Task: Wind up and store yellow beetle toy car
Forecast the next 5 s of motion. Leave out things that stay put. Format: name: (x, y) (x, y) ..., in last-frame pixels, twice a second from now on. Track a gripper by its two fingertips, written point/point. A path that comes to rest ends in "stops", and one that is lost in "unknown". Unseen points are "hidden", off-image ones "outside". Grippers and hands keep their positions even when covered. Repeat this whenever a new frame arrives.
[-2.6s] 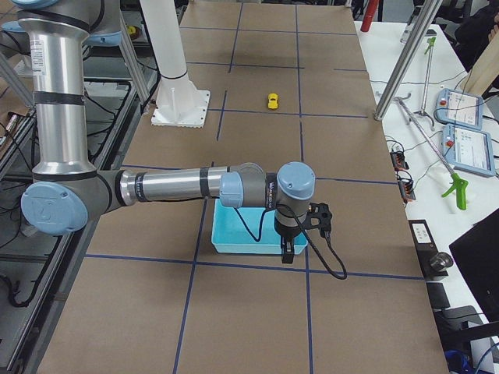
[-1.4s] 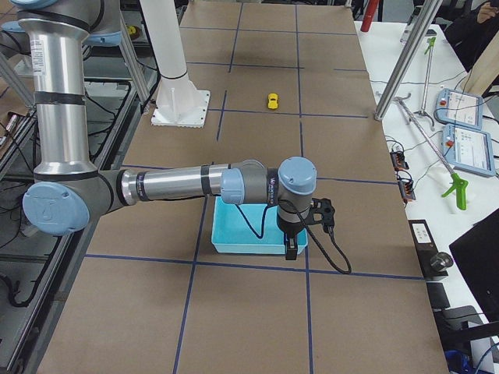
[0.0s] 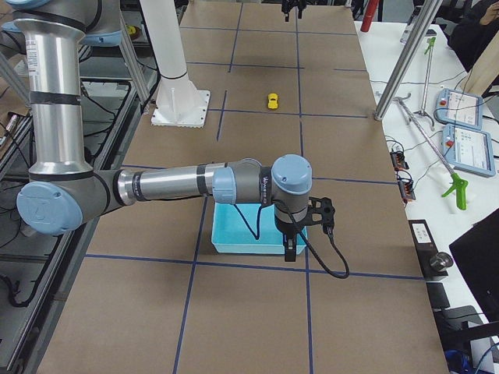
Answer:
robot's left gripper: (302, 22)/(290, 25) (291, 53)/(275, 53) (287, 79)/(269, 79) (286, 86)/(269, 85) (282, 92)/(266, 91) (283, 94)/(267, 94) (281, 98)/(266, 99) (277, 101)/(269, 101) (278, 102)/(270, 102) stops

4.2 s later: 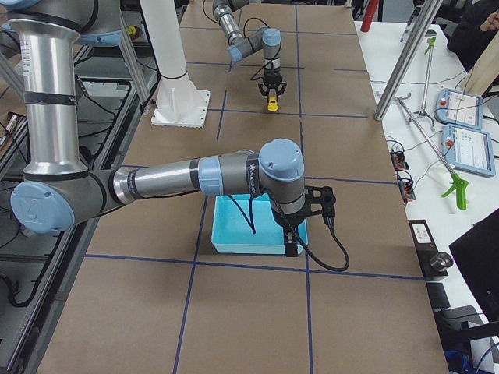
robot's right gripper: (293, 223)/(294, 253) (293, 222)/(294, 252) (294, 222)/(294, 252) (294, 222)/(295, 252) (295, 221)/(296, 250) (294, 218)/(296, 247) (289, 217)/(292, 245) (288, 215)/(290, 242) (284, 215)/(286, 243) stops

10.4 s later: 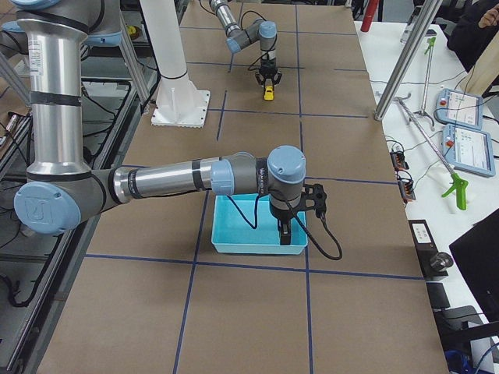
yellow beetle toy car: (268, 93) (268, 91) (268, 106) (267, 122) (268, 141) (268, 159) (268, 168) stops
robot's left gripper: (273, 93)/(266, 93) (273, 92)/(265, 92) (276, 91)/(262, 91) (277, 90)/(261, 90) (276, 90)/(261, 90) (277, 90)/(261, 90) (282, 80)/(266, 81) (293, 65)/(277, 67) (309, 39)/(295, 43) (313, 17)/(303, 23) outside/(303, 2)
robot's right gripper: (282, 214)/(284, 241) (282, 214)/(284, 241) (282, 214)/(284, 241) (282, 214)/(284, 241) (288, 206)/(292, 233) (293, 201)/(298, 227) (306, 182)/(313, 203) (301, 137)/(317, 154) (278, 138)/(299, 145) (262, 146)/(282, 148) (260, 157)/(280, 158)

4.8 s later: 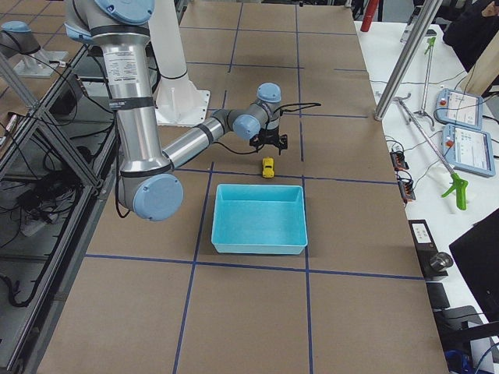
yellow beetle toy car: (268, 168) (268, 168) (268, 168) (269, 166) (272, 161) (275, 155) (272, 164) (267, 184) (268, 203) (270, 223) (268, 225)
robot's left gripper: (311, 5)/(304, 11) outside outside stops
robot's right gripper: (259, 153)/(279, 155) (261, 161)/(281, 162) (261, 164)/(281, 165) (259, 165)/(279, 166) (261, 166)/(278, 166) (269, 159)/(278, 159) (270, 154)/(281, 154) (262, 193)/(274, 193) (270, 216)/(281, 216) (264, 221)/(275, 221) (261, 222)/(276, 222)

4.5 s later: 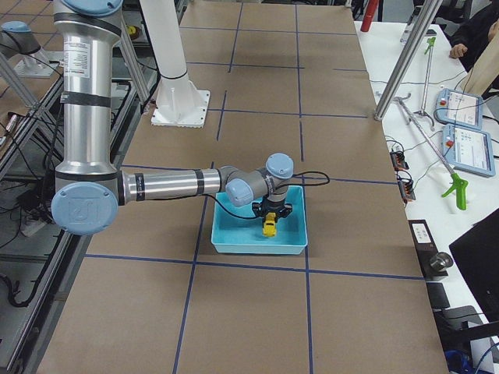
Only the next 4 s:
robot's right gripper: (264, 221)/(275, 221) (260, 222)/(276, 222) (260, 209)/(284, 210) (266, 195)/(291, 203) (277, 198)/(289, 220) (276, 221)/(277, 248) (275, 221)/(271, 249) (272, 227)/(270, 255) (267, 232)/(264, 259)

